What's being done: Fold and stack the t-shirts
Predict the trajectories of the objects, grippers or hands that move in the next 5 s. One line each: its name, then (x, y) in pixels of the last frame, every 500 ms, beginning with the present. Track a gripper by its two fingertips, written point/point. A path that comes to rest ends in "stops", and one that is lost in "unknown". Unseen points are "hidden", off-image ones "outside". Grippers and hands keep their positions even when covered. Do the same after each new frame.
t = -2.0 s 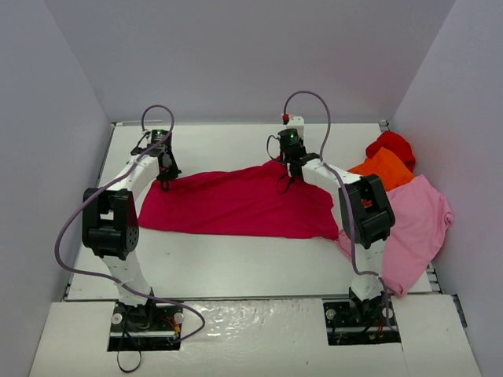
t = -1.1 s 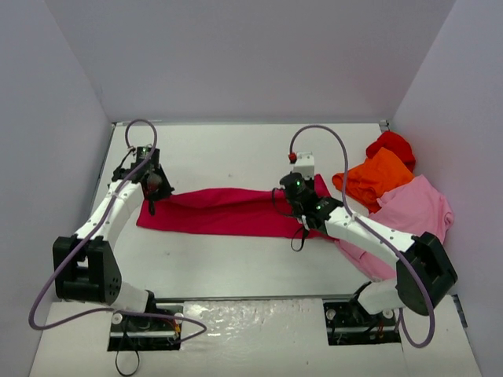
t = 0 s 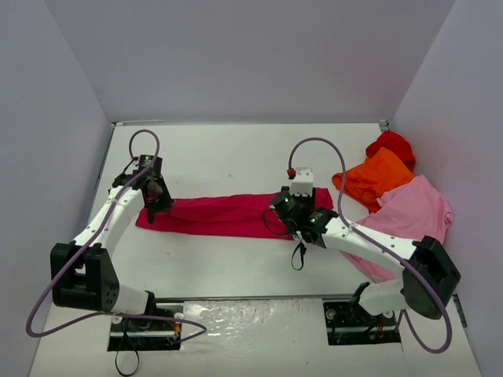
crimson t-shirt: (242, 215) (242, 217) (240, 222) (239, 222) (239, 222) (236, 223) stops
left gripper: (168, 208)/(173, 203) (170, 213)/(174, 207) (166, 212)/(171, 207) (171, 213)/(177, 208) (174, 214)/(182, 210) (162, 215)/(185, 209) (153, 215)/(188, 209) stops
right gripper: (284, 214)/(282, 210) (273, 212)/(271, 207) (287, 213)/(285, 208) (276, 212)/(274, 208) (269, 213)/(268, 208) (285, 221)/(283, 216) (296, 227)/(294, 222) (280, 226)/(278, 221) (263, 225)/(262, 220) (273, 220)/(271, 215) (278, 217)/(276, 212)

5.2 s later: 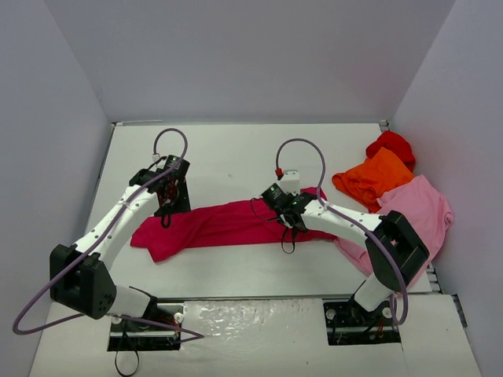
crimson t-shirt: (234, 224) (234, 224) (234, 224) (234, 224) (234, 225) (231, 229) (229, 229) (229, 229) (237, 228) (255, 226) (258, 225)
left gripper: (156, 216)/(189, 211) (157, 216)/(190, 211) (158, 215)/(191, 211) (158, 218)/(190, 213) (156, 226)/(185, 218) (119, 251)/(133, 238) (100, 270)/(115, 255) (99, 273)/(115, 258) (100, 274)/(116, 260) (100, 277)/(115, 264) (100, 278)/(115, 265)
right gripper: (278, 217)/(277, 212) (282, 217)/(281, 212) (287, 217)/(285, 212) (280, 211)/(280, 201) (255, 197)/(260, 173) (188, 221)/(185, 195) (166, 235)/(162, 210) (166, 242)/(161, 220) (177, 244)/(173, 230) (196, 249)/(193, 245) (194, 264)/(190, 259)

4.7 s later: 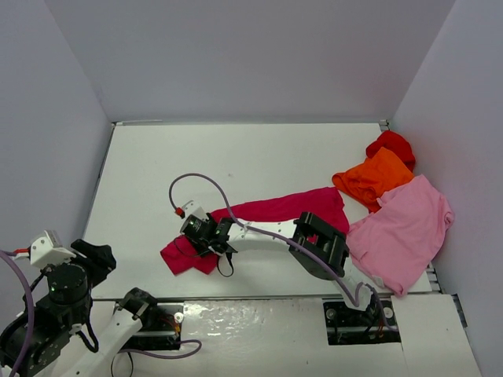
crimson t-shirt: (258, 226) (259, 225) (259, 225) (259, 225) (259, 225) (259, 225) (257, 224) (254, 223) (248, 224) (243, 223) (242, 221)
left gripper: (100, 277)/(115, 264) (100, 278)/(115, 265) (99, 280)/(114, 267) (98, 281)/(113, 268) (99, 281)/(114, 268) (100, 281)/(115, 268) (103, 281)/(117, 267) (104, 280)/(118, 267) (108, 280)/(122, 266) (111, 279)/(124, 266) (113, 278)/(126, 265)
right gripper: (200, 253)/(197, 248) (189, 272)/(185, 267) (191, 274)/(187, 269) (196, 269)/(193, 265) (195, 269)/(192, 265) (196, 268)/(192, 263) (179, 248)/(176, 243) (165, 232)/(163, 227) (153, 216)/(152, 211) (148, 210)/(146, 206) (144, 230)/(142, 225)

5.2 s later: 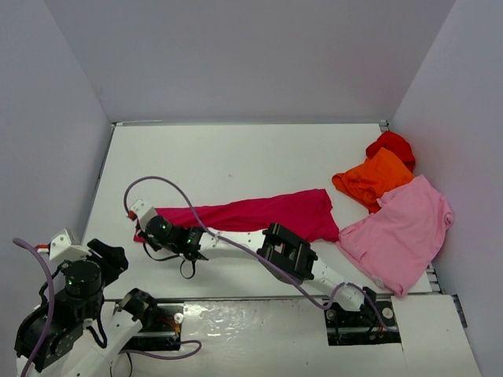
crimson t-shirt: (242, 221) (239, 221) (238, 222) (238, 223) (237, 223) (237, 224) (237, 225) (237, 224) (236, 221) (233, 219) (231, 219)
left gripper: (114, 278)/(127, 265) (115, 277)/(128, 264) (131, 264)/(145, 252) (180, 230)/(192, 224) (206, 216)/(213, 212) (213, 221)/(219, 216) (204, 225)/(209, 220) (196, 229)/(201, 223) (195, 240)/(201, 236) (192, 224)/(198, 220) (196, 215)/(202, 211)
right gripper: (142, 238)/(141, 232) (147, 258)/(130, 236) (189, 235)/(176, 214) (250, 223)/(245, 214) (275, 225)/(272, 219) (282, 237)/(279, 231) (287, 234)/(284, 228) (291, 225)/(288, 220) (287, 222)/(284, 217) (285, 215)/(282, 210) (289, 210)/(286, 204)

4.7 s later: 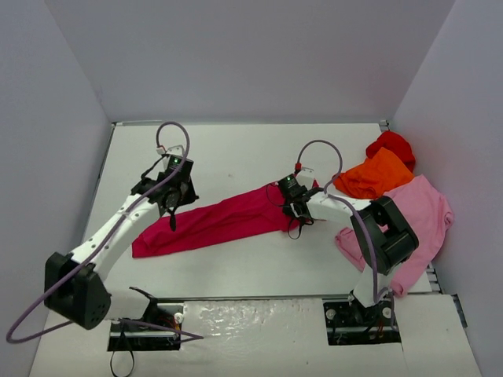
crimson t-shirt: (230, 220) (231, 218) (229, 210) (219, 203) (211, 197) (210, 199) (212, 199) (213, 198) (215, 198) (219, 199) (224, 201)
left gripper: (192, 203)/(198, 198) (198, 223)/(205, 219) (193, 244)/(199, 240) (188, 247)/(193, 242) (180, 249)/(185, 245) (157, 252)/(163, 247) (148, 258)/(153, 253) (138, 264)/(143, 259) (130, 270)/(134, 264) (134, 268)/(139, 261) (139, 265)/(144, 259)
right gripper: (288, 211)/(284, 206) (290, 209)/(287, 204) (278, 184)/(277, 178) (258, 175)/(257, 160) (238, 170)/(237, 148) (227, 192)/(220, 181) (219, 218)/(214, 208) (211, 243)/(207, 235) (204, 266)/(201, 261) (225, 244)/(223, 238) (247, 222)/(244, 214)

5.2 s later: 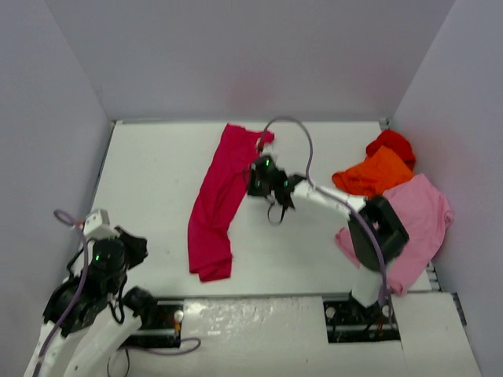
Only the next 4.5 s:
crimson t-shirt: (224, 198) (223, 200) (219, 200) (215, 203) stops
left gripper: (142, 260)/(147, 254) (148, 261)/(153, 255) (152, 263)/(156, 257) (152, 263)/(159, 254) (167, 254)/(184, 245) (176, 271)/(197, 261) (171, 274)/(193, 261) (167, 270)/(191, 256) (169, 266)/(193, 253) (171, 271)/(195, 259)
right gripper: (250, 195)/(248, 187) (254, 171)/(253, 165) (245, 156)/(241, 151) (237, 163)/(222, 157) (258, 187)/(240, 181) (264, 248)/(243, 245) (239, 262)/(219, 260) (231, 273)/(219, 272) (233, 271)/(214, 271) (229, 273)/(207, 273)

